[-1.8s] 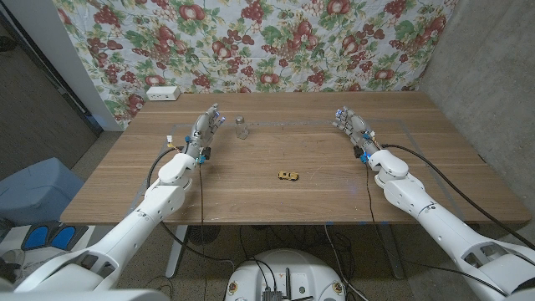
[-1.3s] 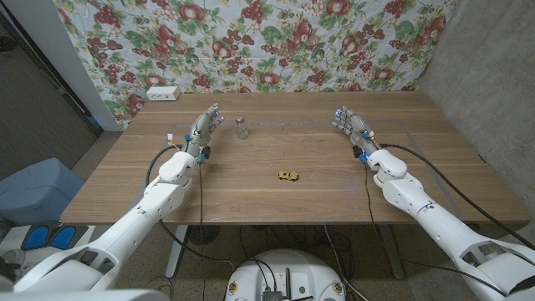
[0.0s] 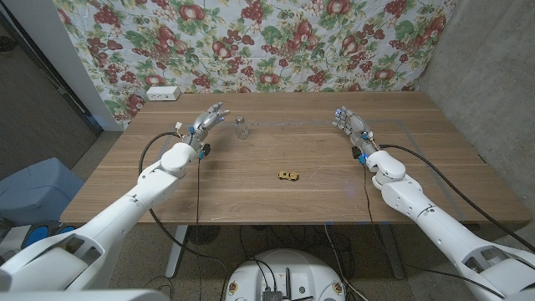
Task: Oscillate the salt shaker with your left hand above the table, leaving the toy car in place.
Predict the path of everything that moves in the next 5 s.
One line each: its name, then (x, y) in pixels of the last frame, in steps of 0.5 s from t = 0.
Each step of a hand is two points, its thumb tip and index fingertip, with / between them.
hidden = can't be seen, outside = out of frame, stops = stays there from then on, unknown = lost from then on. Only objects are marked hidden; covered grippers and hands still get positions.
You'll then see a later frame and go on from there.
left robot hand: (230, 111)/(222, 103) (234, 114)/(223, 105) (237, 118)/(225, 107) (237, 120)/(228, 110) (237, 122)/(230, 113) (238, 124)/(233, 114) (241, 125)/(236, 116) (246, 127)/(241, 117) stops

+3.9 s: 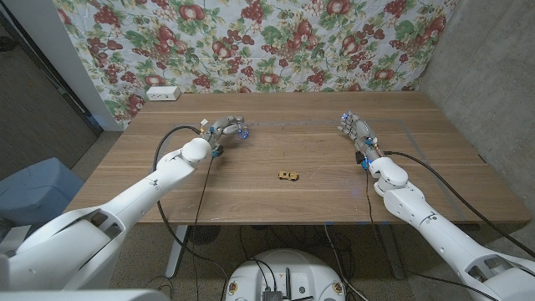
glass salt shaker: (242, 128) (241, 128) (241, 127) (241, 127) (243, 124) (245, 122) (248, 119) (250, 117) (251, 115) (251, 114) (251, 110)
left robot hand: (247, 128)/(242, 119) (246, 127)/(242, 118) (245, 126)/(242, 118) (245, 125)/(242, 118) (247, 123)/(244, 115) (249, 120)/(247, 113) (253, 117)/(249, 109) (256, 115)/(251, 107) (258, 114)/(252, 106) (257, 111)/(251, 105) (257, 107)/(250, 100)

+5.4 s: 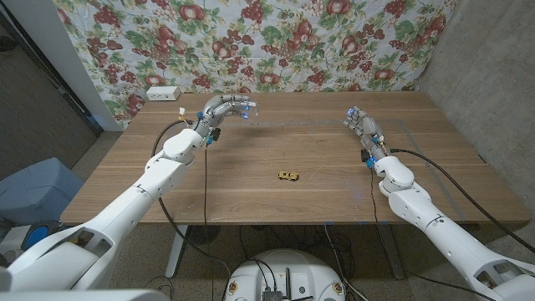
glass salt shaker: (249, 108) (246, 105) (251, 114) (254, 122) (256, 130) (250, 119) (244, 108) (236, 96) (233, 94) (238, 99) (244, 106)
left robot hand: (256, 105)/(248, 98) (252, 101)/(243, 95) (258, 113)/(252, 105) (262, 123)/(257, 114) (264, 132)/(261, 122) (258, 119)/(253, 110) (252, 105)/(245, 98) (242, 94)/(234, 87) (238, 91)/(230, 84) (243, 97)/(236, 90) (251, 104)/(245, 97)

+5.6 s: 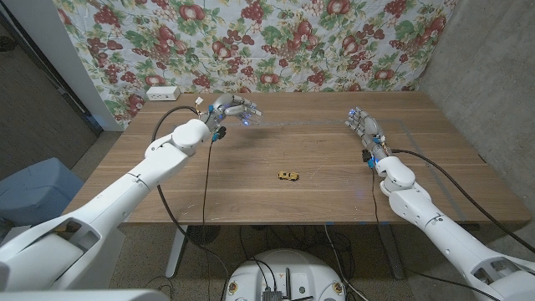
glass salt shaker: (252, 115) (254, 116) (251, 110) (245, 100) (239, 95) (240, 98) (245, 104) (250, 112) (252, 117) (252, 115) (248, 105)
left robot hand: (260, 114)/(255, 105) (262, 115)/(257, 107) (259, 109)/(253, 102) (252, 99)/(244, 93) (244, 93)/(235, 88) (246, 96)/(238, 90) (253, 104)/(246, 96) (258, 112)/(252, 104) (260, 117)/(255, 108) (259, 114)/(254, 105) (256, 105)/(249, 97)

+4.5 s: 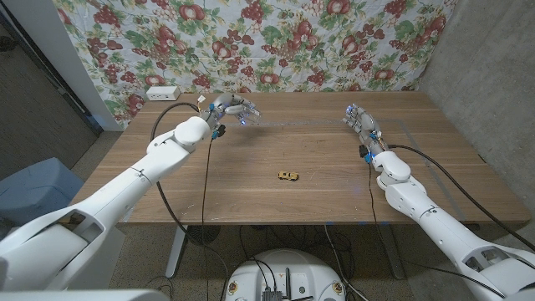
glass salt shaker: (252, 115) (248, 105) (243, 97) (241, 97) (243, 103) (248, 114) (251, 120) (250, 117) (245, 104) (243, 102) (242, 100)
left robot hand: (259, 114)/(254, 105) (256, 105)/(249, 97) (249, 97)/(241, 90) (245, 94)/(237, 89) (249, 101)/(240, 94) (256, 114)/(249, 105) (259, 121)/(254, 111) (257, 118)/(252, 108) (252, 102)/(244, 94) (250, 100)/(242, 93) (248, 98)/(240, 92)

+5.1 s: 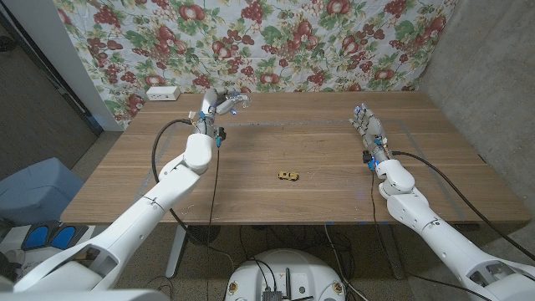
glass salt shaker: (242, 100) (248, 109) (252, 116) (250, 112) (243, 101) (235, 95) (236, 99) (241, 107) (244, 114) (242, 117) (240, 118)
left robot hand: (247, 98)/(239, 92) (256, 110)/(250, 101) (260, 116)/(255, 107) (257, 112)/(252, 104) (249, 99)/(240, 93) (239, 92)/(230, 87) (241, 96)/(233, 90) (248, 106)/(241, 98) (251, 114)/(246, 105) (250, 117)/(245, 108) (247, 120)/(244, 110)

